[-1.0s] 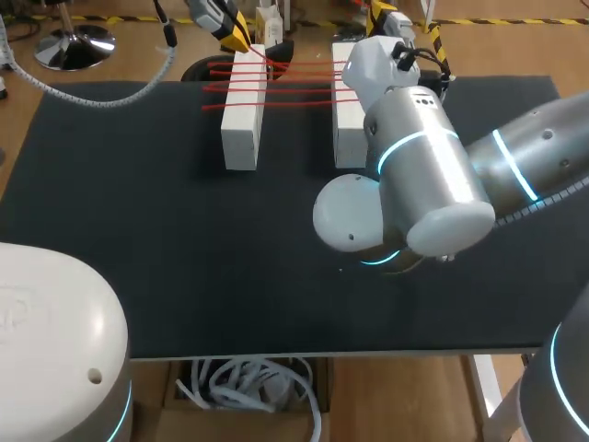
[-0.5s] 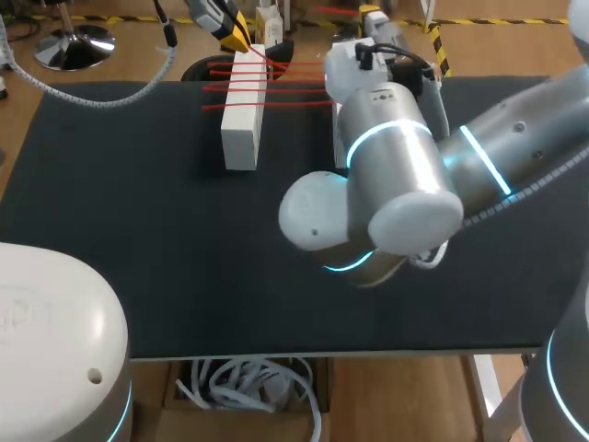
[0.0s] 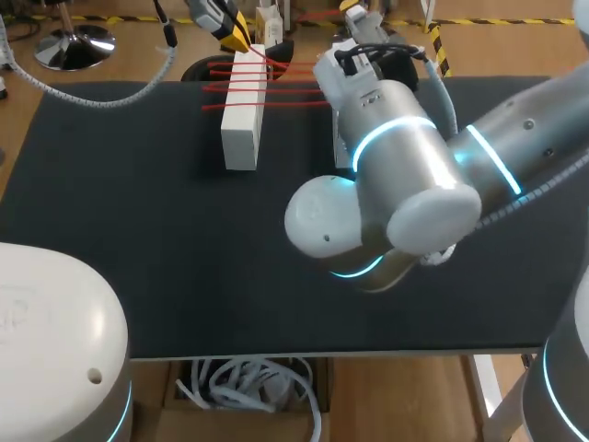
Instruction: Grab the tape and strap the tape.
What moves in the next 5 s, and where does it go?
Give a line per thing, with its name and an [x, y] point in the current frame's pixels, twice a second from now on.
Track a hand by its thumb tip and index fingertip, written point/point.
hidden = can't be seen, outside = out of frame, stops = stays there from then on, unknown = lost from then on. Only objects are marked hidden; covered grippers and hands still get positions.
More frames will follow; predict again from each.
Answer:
red zip tie: [320, 44] [318, 41] [311, 43] [306, 46] [304, 48] [302, 50] [300, 51] [298, 52] stops
robot's right gripper: [350, 10] [345, 4] [321, 11] [301, 25] [298, 28] [295, 30] [291, 32] [281, 35] [271, 37] [270, 35] [277, 25]

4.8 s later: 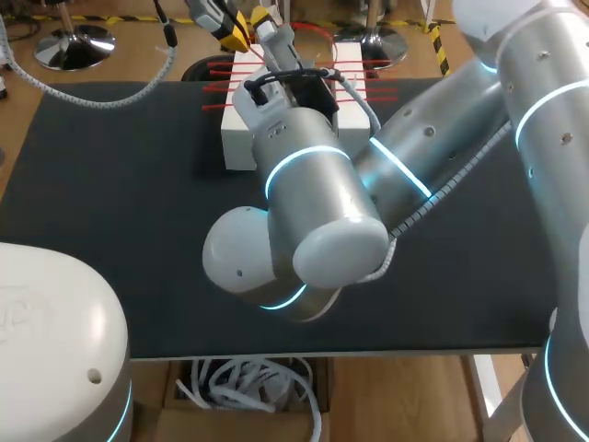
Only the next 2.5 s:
red zip tie: [294, 52] [294, 51] [266, 68] [196, 105] [125, 143] [110, 152]
white handheld controller: [567, 325] hidden hidden [424, 374] [340, 387] [323, 389]
human hand: outside outside outside [434, 351]/[406, 390] [348, 362]/[324, 399] [329, 364]/[307, 403]
robot's left gripper: [244, 41] [244, 41] [237, 46] [152, 93] [70, 134] [68, 135]
robot's right gripper: [273, 32] [304, 5] outside outside stops

